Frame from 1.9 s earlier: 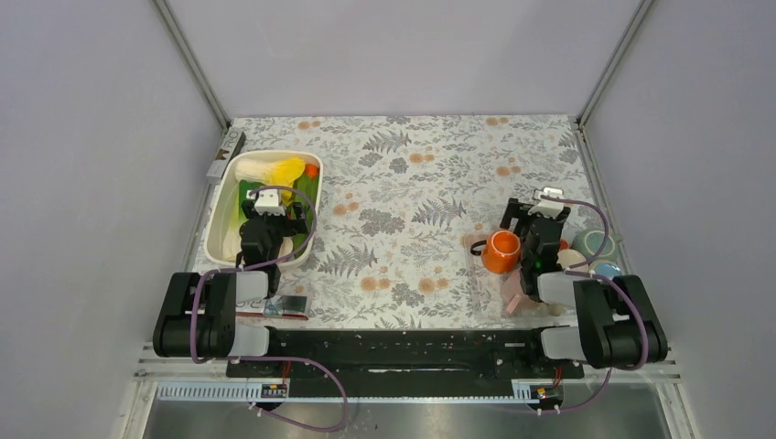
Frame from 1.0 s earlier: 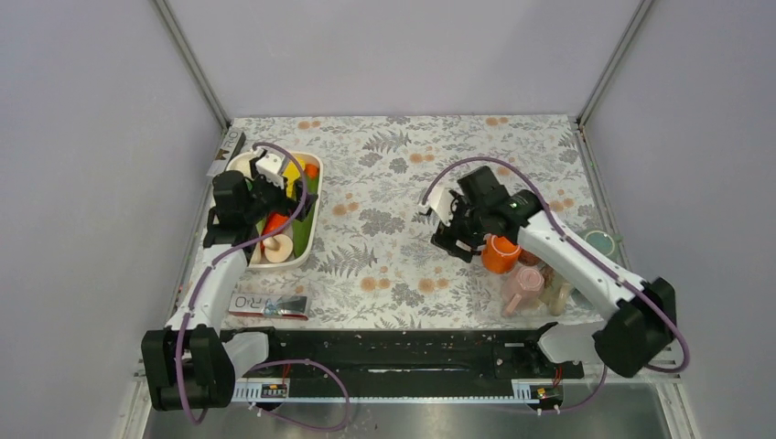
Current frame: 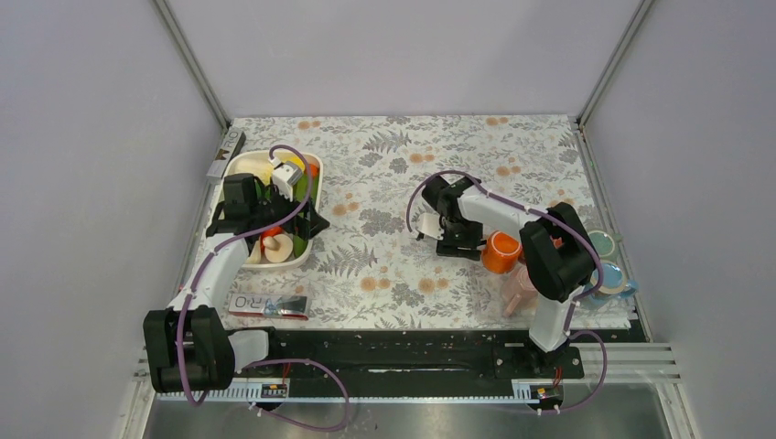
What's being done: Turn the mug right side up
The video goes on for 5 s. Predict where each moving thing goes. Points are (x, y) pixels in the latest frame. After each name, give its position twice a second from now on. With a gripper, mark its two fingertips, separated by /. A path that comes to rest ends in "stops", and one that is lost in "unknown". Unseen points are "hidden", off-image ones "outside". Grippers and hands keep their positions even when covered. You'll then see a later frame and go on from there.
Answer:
large orange mug: (501, 252) (470, 243) (439, 234) (410, 230) (397, 224) (388, 203) (372, 187) (365, 187) stops
robot's left gripper: (307, 208)/(329, 223) (307, 210)/(329, 224) (310, 204)/(331, 220) (352, 197)/(363, 220) (386, 211)/(388, 221) (379, 190)/(380, 190) (355, 183)/(356, 184) (344, 179)/(360, 188) (333, 176)/(354, 194) (341, 201)/(359, 218) (344, 202)/(361, 219)
robot's right gripper: (478, 259)/(480, 239) (477, 247)/(478, 243) (447, 224)/(448, 219) (402, 215)/(402, 209) (398, 214)/(398, 208) (410, 186)/(438, 163) (452, 213)/(484, 195) (457, 247)/(469, 213) (499, 310)/(484, 278) (522, 318)/(508, 300) (509, 301)/(506, 298)

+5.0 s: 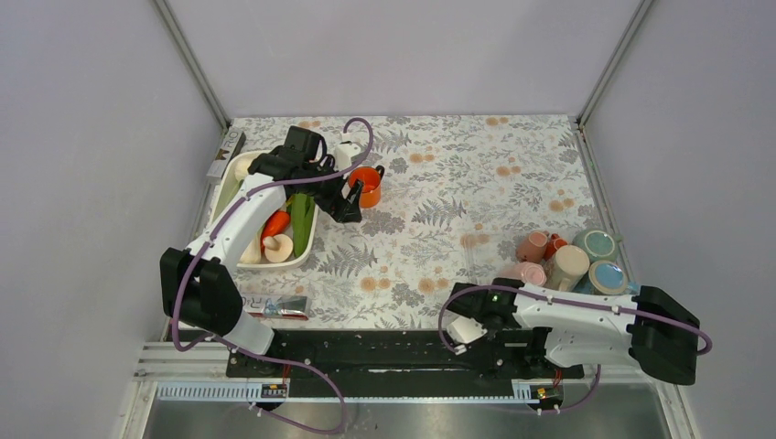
pale pink mug: (520, 283) (462, 251) (400, 236) (386, 231) (389, 213) (374, 150) (352, 136) (350, 144) stops
robot's left gripper: (344, 202)/(361, 219) (348, 203)/(363, 220) (358, 208)/(368, 226) (376, 217)/(383, 231) (381, 217)/(382, 218) (364, 139)/(367, 140) (320, 141)/(322, 141) (335, 148)/(338, 149) (326, 143)/(343, 144) (326, 128)/(350, 131) (323, 110)/(351, 115)
robot's right gripper: (507, 300)/(505, 297) (443, 268)/(443, 263) (390, 235)/(392, 230) (380, 232)/(382, 227) (384, 229)/(395, 205) (400, 205)/(429, 184) (431, 177)/(468, 167) (457, 200)/(493, 194) (462, 204)/(497, 188) (481, 202)/(514, 185) (536, 193)/(563, 204)

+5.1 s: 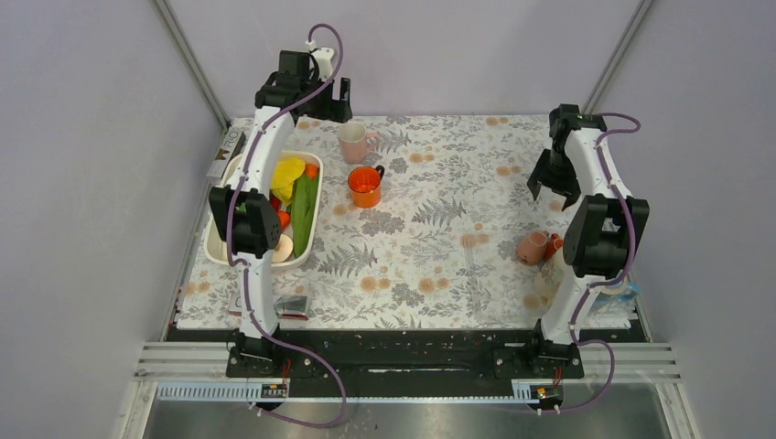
salmon patterned mug: (532, 247) (532, 247) (529, 245) (502, 214) (442, 128) (439, 110) (435, 116) (406, 123) hidden (395, 159) (395, 159)
robot's left gripper: (322, 110)/(350, 115) (324, 115)/(351, 120) (325, 115)/(350, 120) (338, 122)/(361, 127) (401, 120)/(410, 125) (419, 105)/(422, 106) (430, 116)/(430, 116) (405, 129)/(407, 130) (394, 156)/(395, 157) (396, 168)/(398, 170) (394, 156)/(406, 171)
robot's right gripper: (536, 199)/(563, 209) (533, 229)/(553, 236) (536, 240)/(539, 241) (509, 206)/(512, 208) (446, 101)/(449, 101) (444, 88)/(446, 89) (438, 91)/(440, 92) (446, 109)/(473, 117) (465, 137)/(498, 145) (501, 151)/(536, 161) (529, 177)/(566, 180)

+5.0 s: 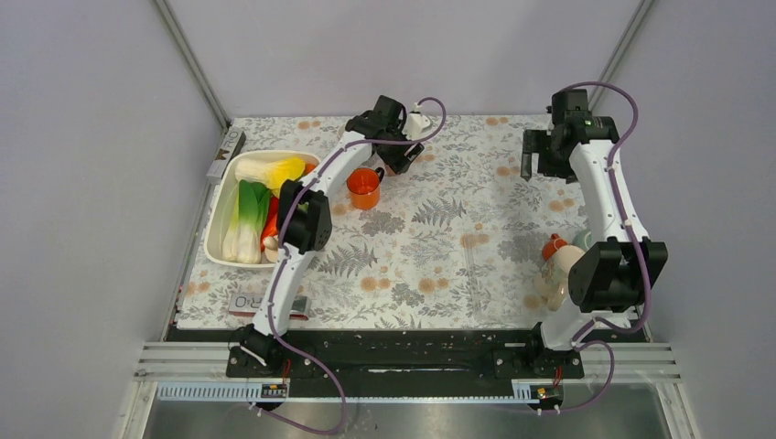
small orange cup: (554, 247) (554, 247) (554, 247) (533, 252) (527, 251) (527, 251) (527, 253) (491, 172) (453, 136) (427, 121) (412, 122)
robot's left gripper: (394, 155)/(407, 171) (393, 144)/(411, 163) (380, 140)/(398, 159) (380, 142)/(398, 160) (379, 145)/(398, 163) (375, 143)/(394, 161) (374, 142)/(393, 161) (377, 136)/(396, 152) (418, 114)/(426, 124) (439, 127)/(439, 127) (413, 130)/(415, 130)
robot's right gripper: (529, 179)/(567, 181) (545, 210)/(582, 208) (534, 238)/(564, 239) (503, 245)/(529, 248) (504, 223)/(526, 217) (514, 237)/(529, 231) (523, 245)/(525, 244) (491, 158)/(494, 158) (445, 102)/(447, 103) (435, 100)/(436, 101) (441, 108)/(468, 117)

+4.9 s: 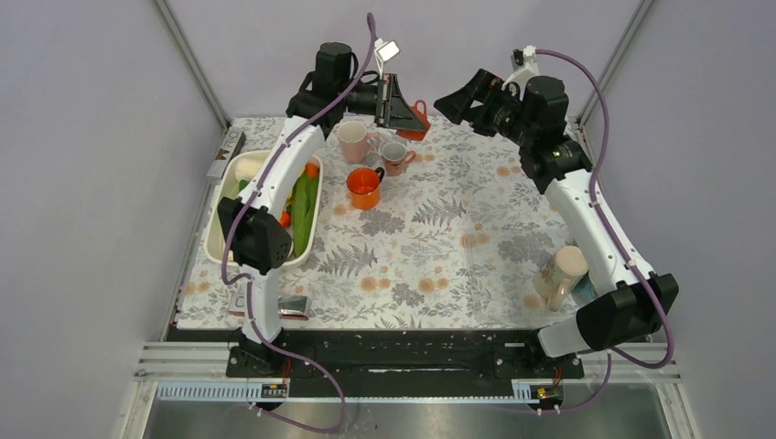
small orange cup: (412, 122) hidden hidden (395, 207) stops
green mug: (594, 246) (594, 246) hidden (594, 246) (592, 246) (589, 245) (585, 245) (577, 241) (552, 214) (503, 173) (477, 156)
robot's left gripper: (425, 127)/(426, 127) (392, 210)/(394, 212) (401, 217)/(402, 220) (398, 211)/(404, 223) (401, 188)/(412, 205) (398, 187)/(409, 203) (398, 184)/(409, 201) (397, 181)/(409, 198) (405, 173)/(418, 189) (435, 170)/(450, 177) (457, 152)/(461, 153)
robot's right gripper: (436, 103)/(460, 112) (469, 123)/(504, 130) (524, 163)/(560, 172) (540, 193)/(576, 199) (615, 203)/(643, 226) (609, 222)/(631, 239) (590, 232)/(606, 242) (586, 235)/(592, 239) (557, 183)/(563, 186) (493, 139)/(498, 141) (476, 122)/(481, 124)

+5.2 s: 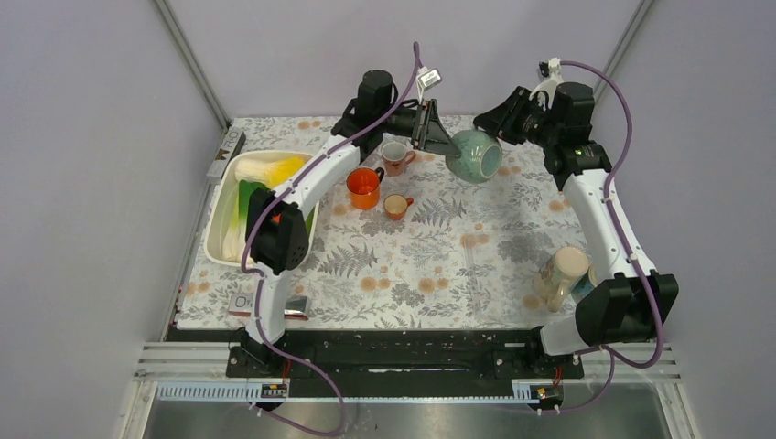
green mug: (474, 155) (463, 158) (445, 176) (419, 196) (426, 206) (428, 207) (429, 206) (439, 193) (467, 160) (495, 159) (524, 157)
robot's left gripper: (461, 154)/(462, 153) (455, 155)/(455, 154) (444, 181)/(444, 181) (422, 202)/(423, 202) (424, 220)/(424, 220) (419, 224)/(419, 224) (422, 217)/(421, 218) (430, 196)/(427, 212) (410, 146)/(418, 175) (389, 152)/(403, 176) (387, 151)/(402, 175)
robot's right gripper: (474, 119)/(479, 121) (467, 118)/(471, 119) (455, 156)/(466, 161) (458, 167)/(472, 174) (453, 157)/(474, 162) (426, 187)/(449, 184) (426, 204)/(447, 198) (449, 200)/(452, 199) (512, 139)/(515, 139) (561, 165)/(565, 166) (548, 159)/(575, 168)

